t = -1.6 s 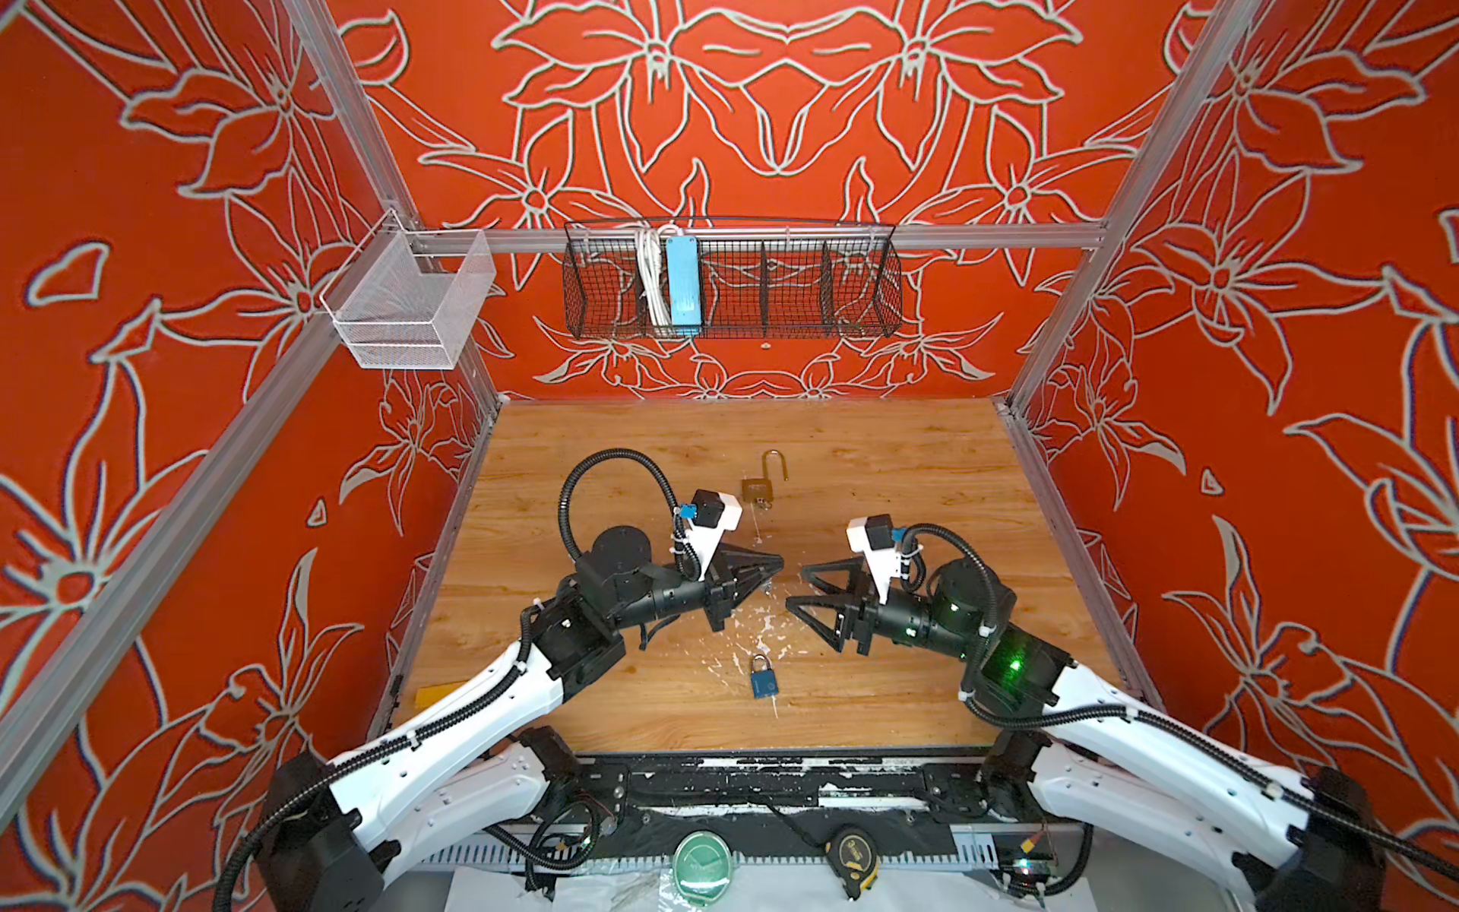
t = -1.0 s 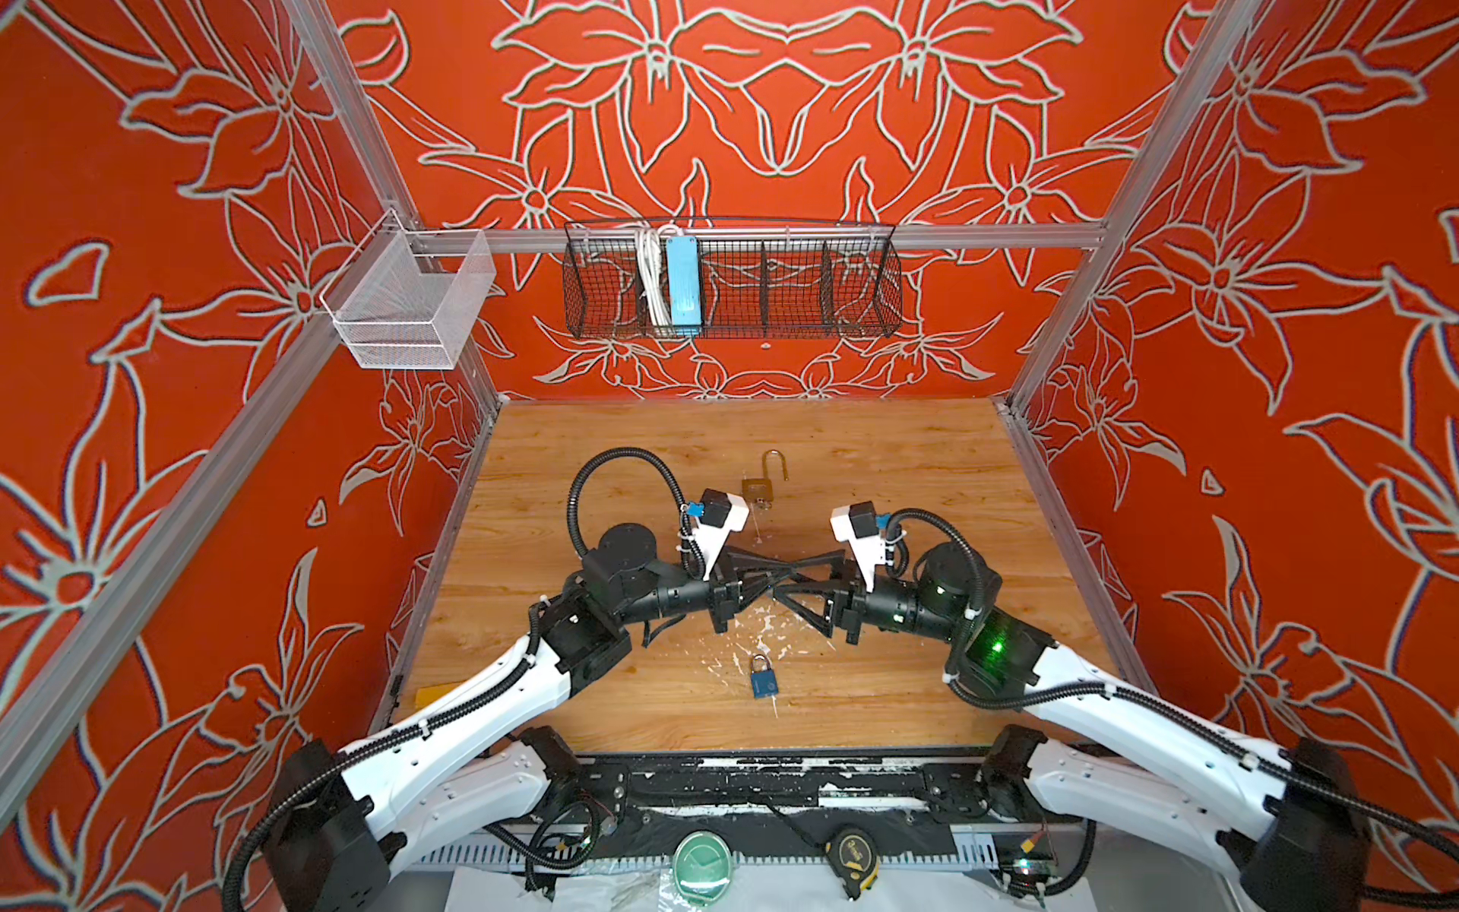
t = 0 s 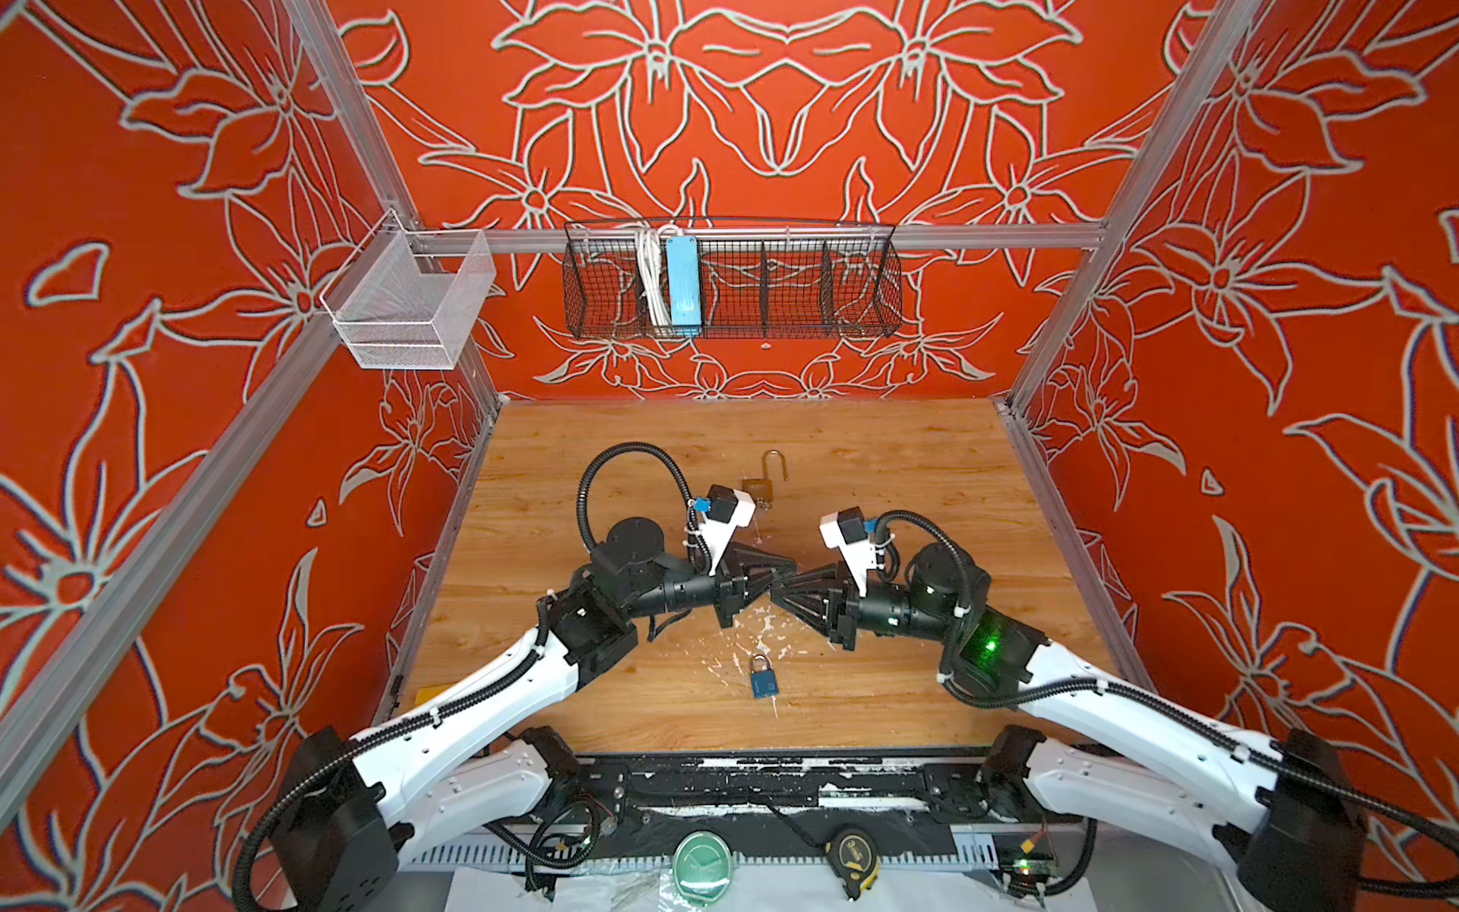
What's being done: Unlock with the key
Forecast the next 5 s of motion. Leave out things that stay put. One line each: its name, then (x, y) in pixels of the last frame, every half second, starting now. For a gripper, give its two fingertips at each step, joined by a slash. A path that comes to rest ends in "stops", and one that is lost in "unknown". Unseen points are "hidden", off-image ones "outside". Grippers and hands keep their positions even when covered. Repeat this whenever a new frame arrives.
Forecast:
blue padlock: (761, 677) (761, 677) (761, 677) (761, 677) (761, 677) (761, 677) hidden hidden hidden hidden (714, 518)
small silver key: (787, 572) (784, 576) (796, 582) (840, 596) (846, 623) (852, 650) (854, 662) (852, 664) (851, 665) (830, 635) (804, 597)
robot's left gripper: (793, 566)/(794, 567) (794, 566)/(794, 566) (738, 531)/(775, 554) (721, 583)/(756, 579) (736, 663)/(772, 658) (747, 679)/(782, 674) (750, 685)/(777, 678) (751, 687)/(774, 681) (751, 680)/(771, 675) (683, 536)/(698, 525) (696, 519)/(709, 512)
robot's right gripper: (772, 597)/(774, 589) (777, 593)/(777, 591) (788, 589)/(789, 588) (853, 611)/(855, 611) (866, 662)/(867, 662) (863, 672)/(864, 672) (861, 676)/(862, 675) (860, 677)/(861, 677) (859, 680)/(860, 679) (847, 648)/(848, 648) (811, 590)/(812, 590)

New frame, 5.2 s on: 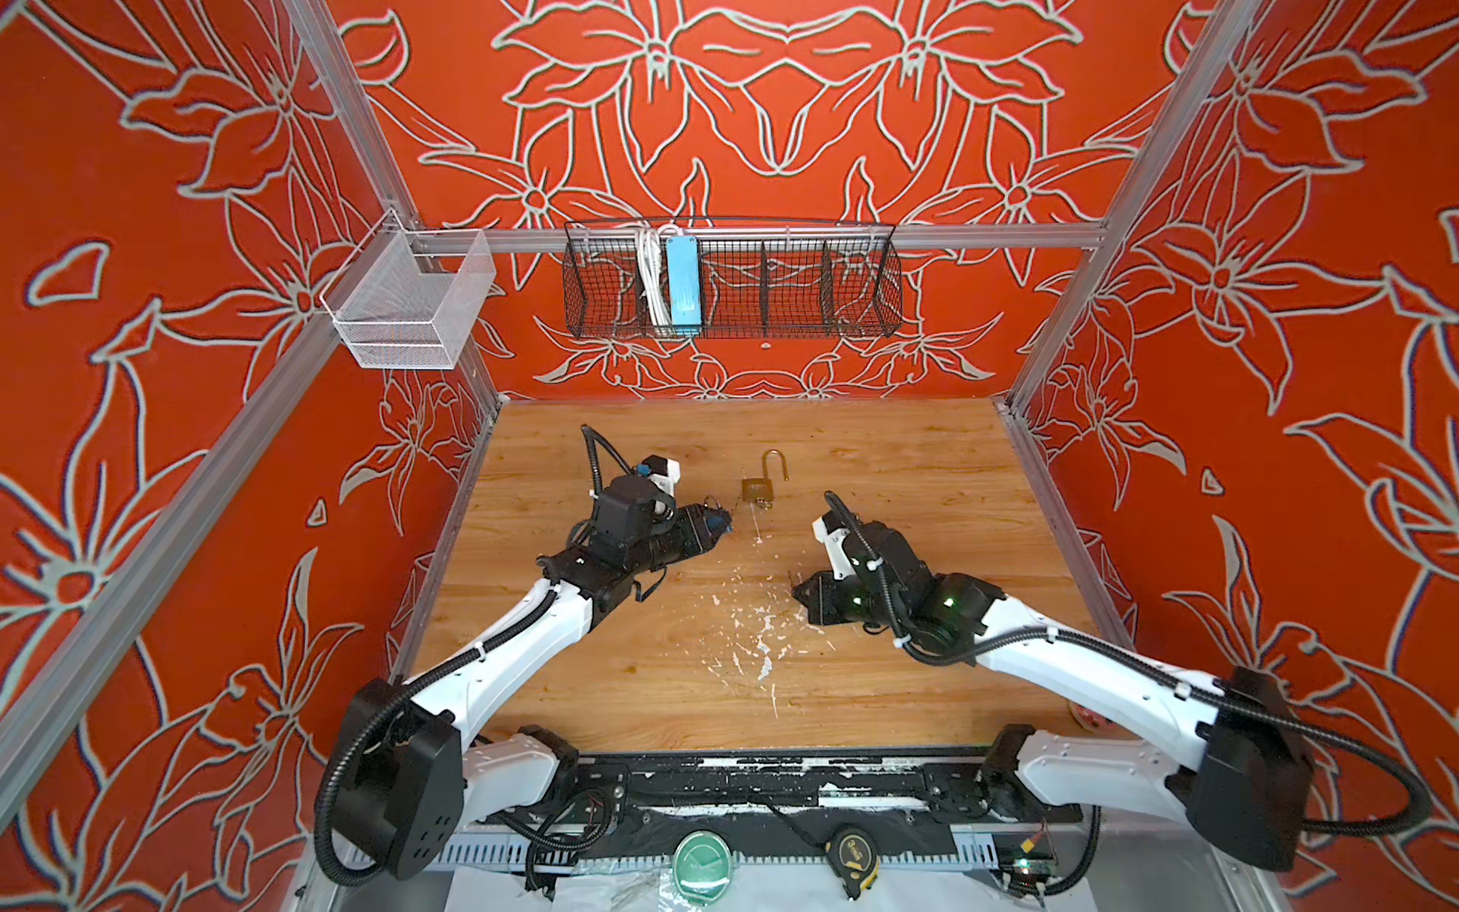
small silver key: (793, 581) (749, 575) (728, 566) (727, 563) (729, 561) (731, 559) (733, 556) (734, 553) stops
robot's right gripper: (794, 593)/(796, 593) (752, 583)/(754, 582) (732, 574)/(733, 574) (729, 571)/(731, 570) (731, 568)/(732, 568) (733, 565)/(734, 565) (739, 563)/(740, 563) (737, 561)/(738, 561) stops

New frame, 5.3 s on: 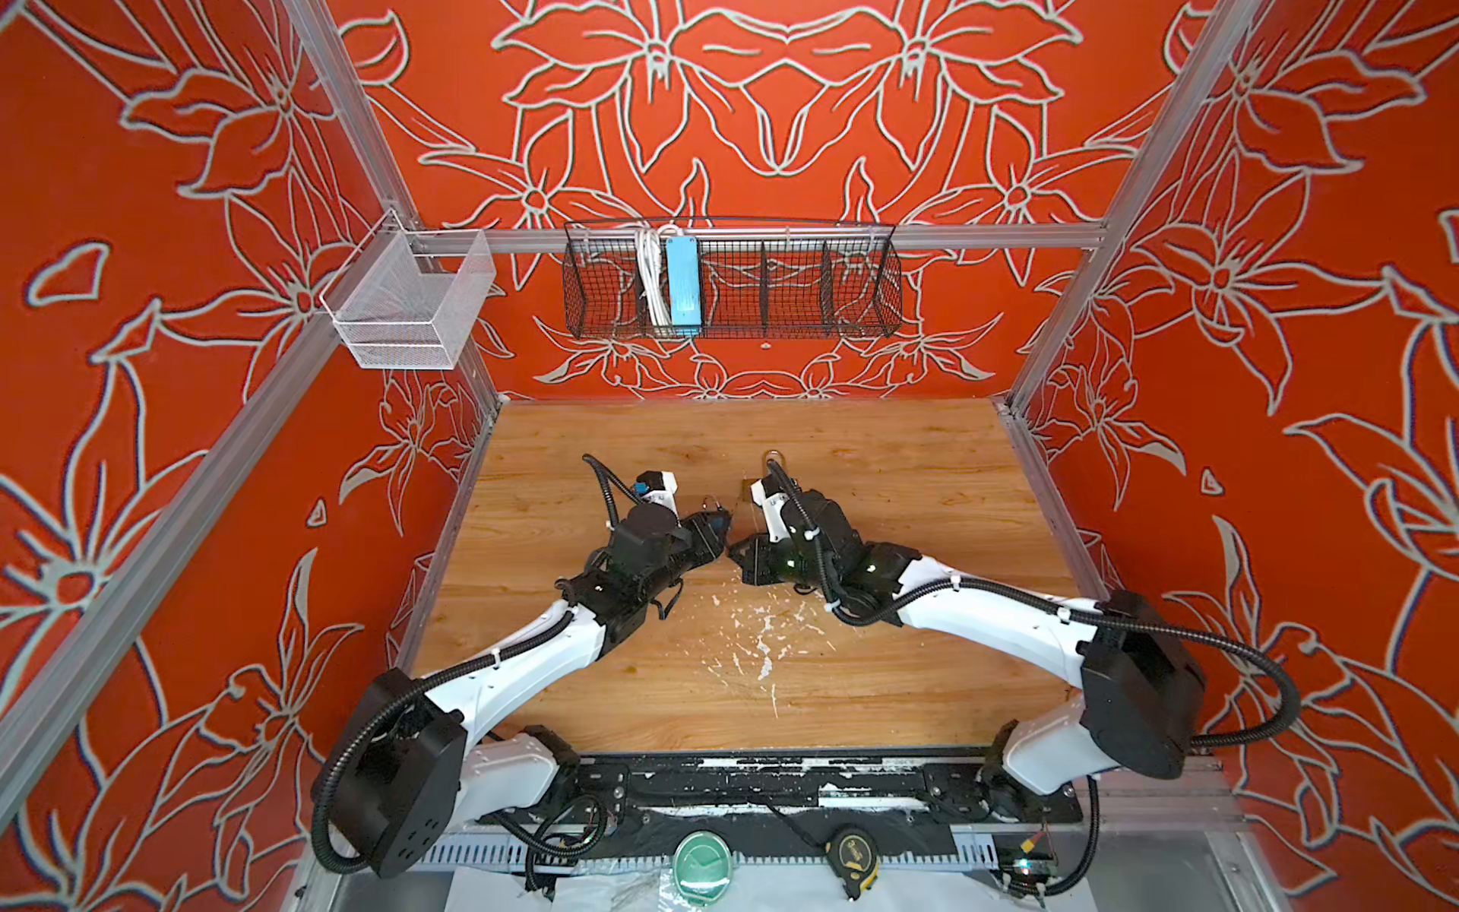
blue padlock: (711, 518) (707, 515) (720, 511) (722, 512) (725, 513) (729, 511) (731, 519) (723, 547) hidden hidden hidden
small silver key: (725, 543) (720, 540) (727, 538) (730, 540) (734, 542) (735, 540) (738, 539) (750, 552) (793, 580) (809, 593) (811, 592)
robot's left gripper: (715, 524)/(729, 518) (712, 521)/(727, 515) (720, 516)/(735, 513) (723, 519)/(739, 515) (726, 520)/(742, 517) (730, 518)/(745, 514) (732, 519)/(747, 515) (739, 590)/(754, 583) (688, 619)/(699, 605) (694, 646)/(710, 633) (678, 666)/(707, 644)
robot's right gripper: (727, 551)/(728, 551) (721, 549)/(722, 549) (730, 546)/(731, 546) (732, 548)/(733, 548) (734, 549)/(736, 549) (736, 547)/(738, 547) (741, 546)/(742, 546) (738, 531)/(739, 531) (812, 588)/(813, 587) stops

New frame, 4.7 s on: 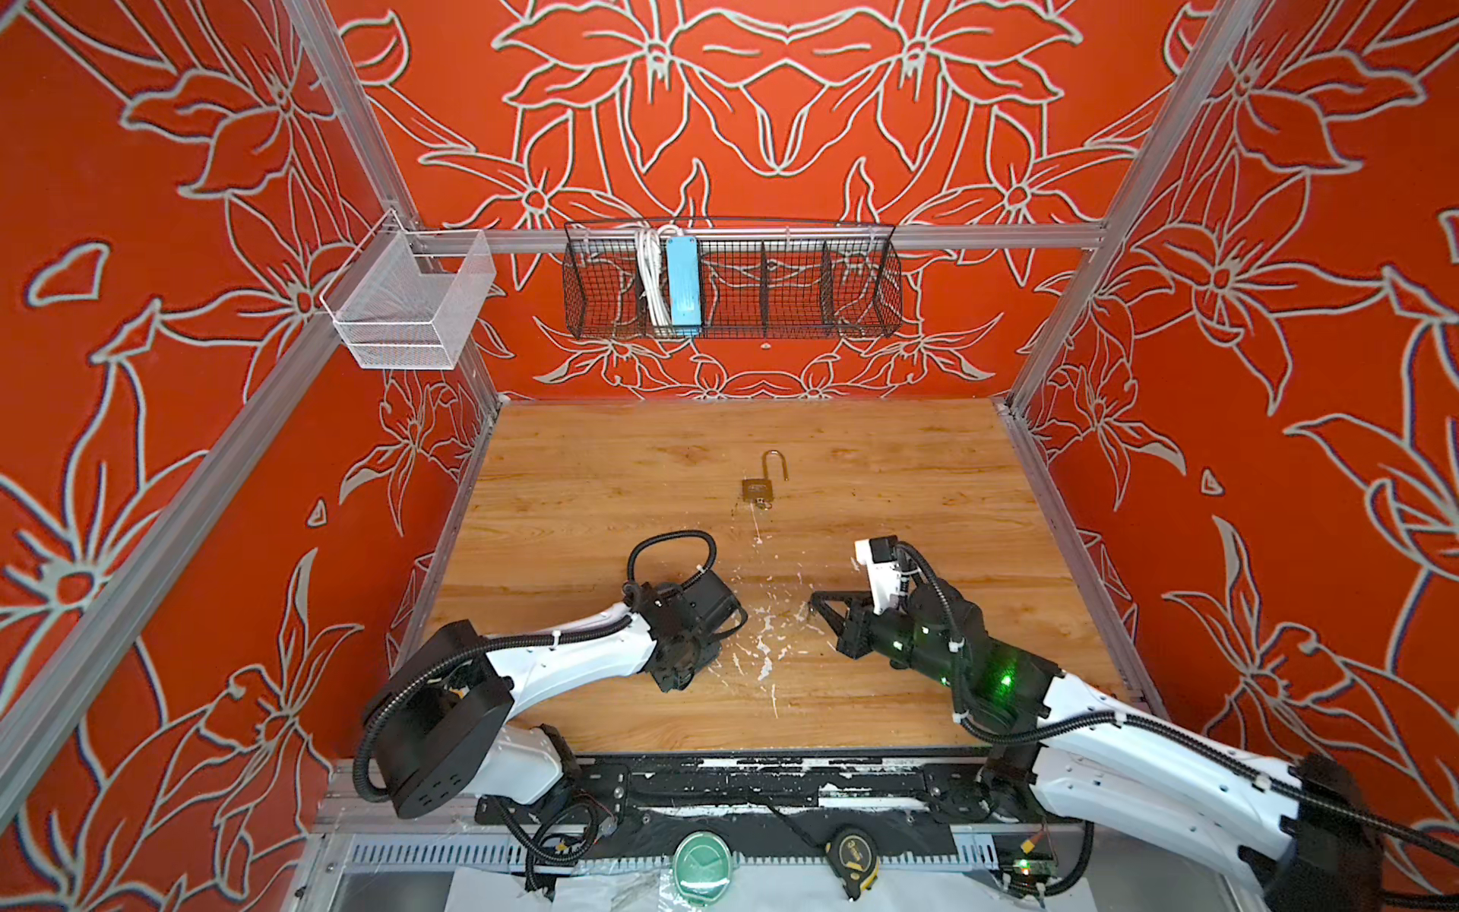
robot's left gripper: (683, 665)/(700, 652) (693, 645)/(723, 626) (774, 604)/(794, 615) (787, 591)/(801, 613) (797, 590)/(801, 598) (799, 597)/(799, 598) (772, 599)/(772, 600) (753, 631)/(753, 631) (764, 633)/(764, 633) stops
robot's right gripper: (813, 596)/(815, 595) (814, 591)/(816, 591) (808, 558)/(809, 558) (806, 567)/(806, 567) (805, 575)/(805, 574) (809, 580)/(814, 573) (828, 595)/(844, 572) (799, 625)/(805, 596) (779, 636)/(780, 614) stops

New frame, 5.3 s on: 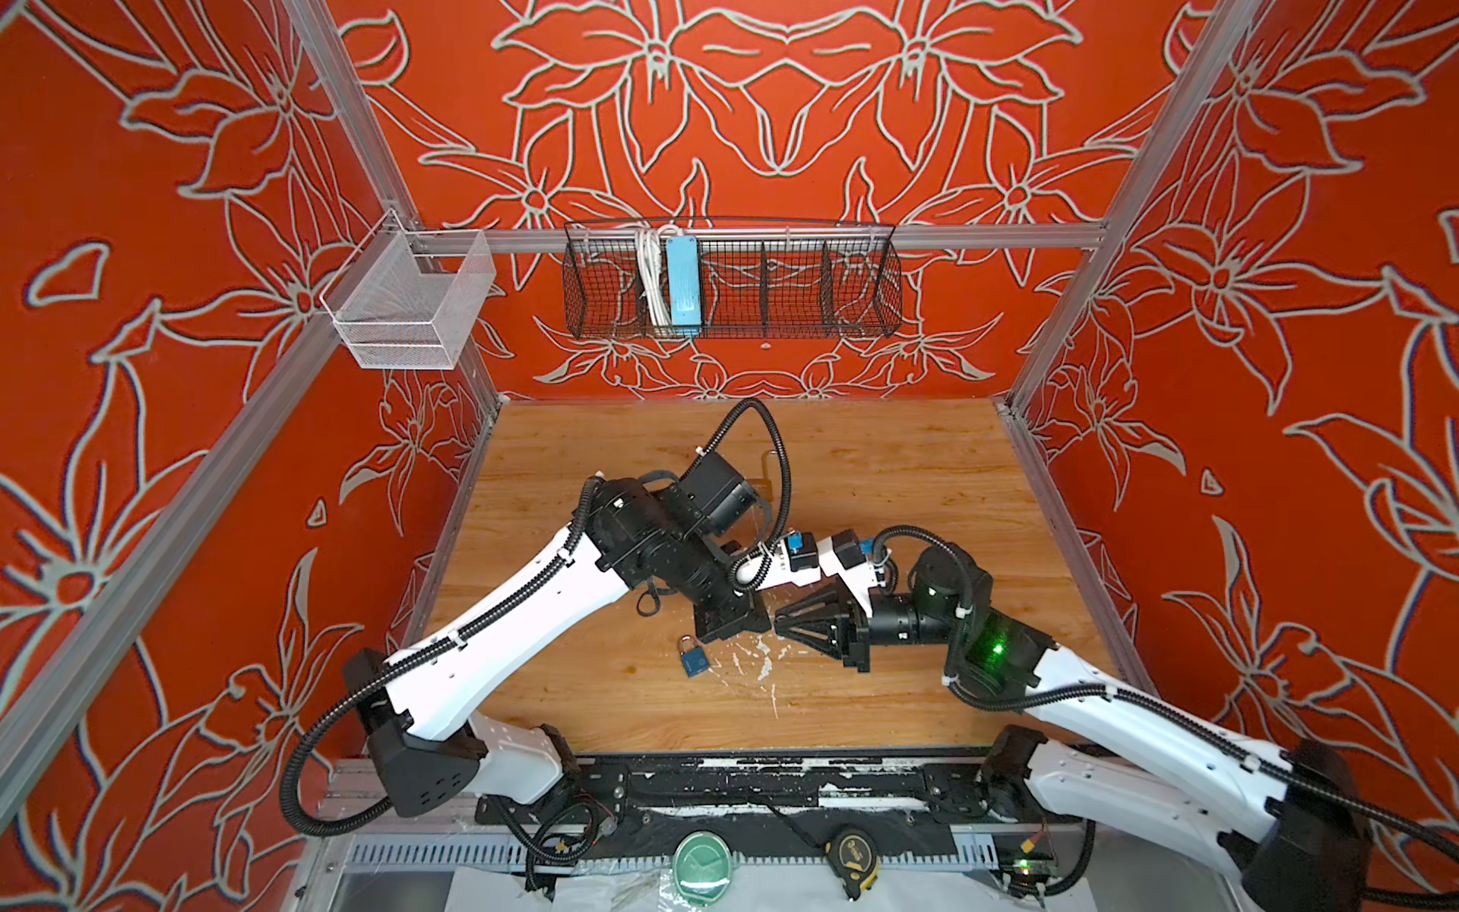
robot's left gripper: (767, 628)/(767, 628) (768, 627)/(768, 628) (766, 630)/(766, 631) (761, 632)/(761, 633) (762, 634)/(762, 634) (759, 633)/(760, 633) (762, 633)/(762, 634) (759, 634)/(759, 635) (761, 633)/(762, 633) (762, 630)/(762, 631) (712, 582)/(727, 617)

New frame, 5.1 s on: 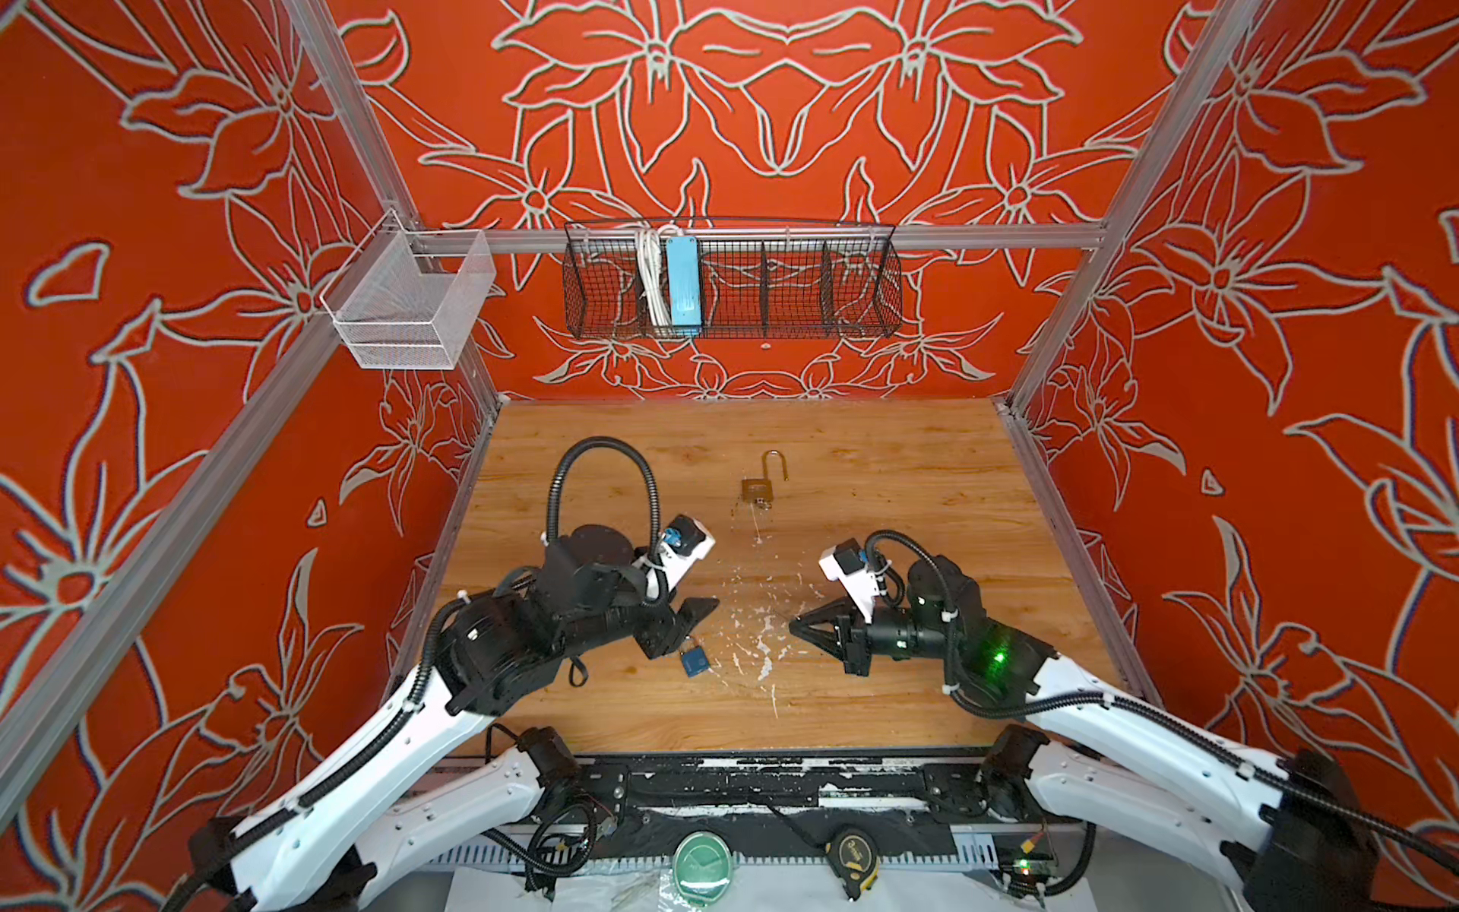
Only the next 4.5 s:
blue padlock: (693, 657) (693, 657) (693, 657) (693, 657) hidden hidden hidden (801, 592) stops
small silver key: (791, 620) (841, 597) (829, 624) (821, 641) (823, 643) (825, 645) (831, 625) (818, 615) stops
robot's left gripper: (690, 568)/(717, 601) (649, 660)/(685, 642) (668, 661)/(699, 641) (684, 666)/(711, 651) (683, 671)/(707, 657) (685, 667)/(702, 656) (756, 616)/(768, 600) (794, 600)/(802, 583) stops
robot's right gripper: (791, 627)/(792, 625) (844, 613)/(845, 612) (827, 643)/(829, 642) (826, 652)/(827, 650) (827, 655)/(828, 654) (827, 659)/(828, 658) (838, 636)/(840, 635) (823, 628)/(825, 627) stops

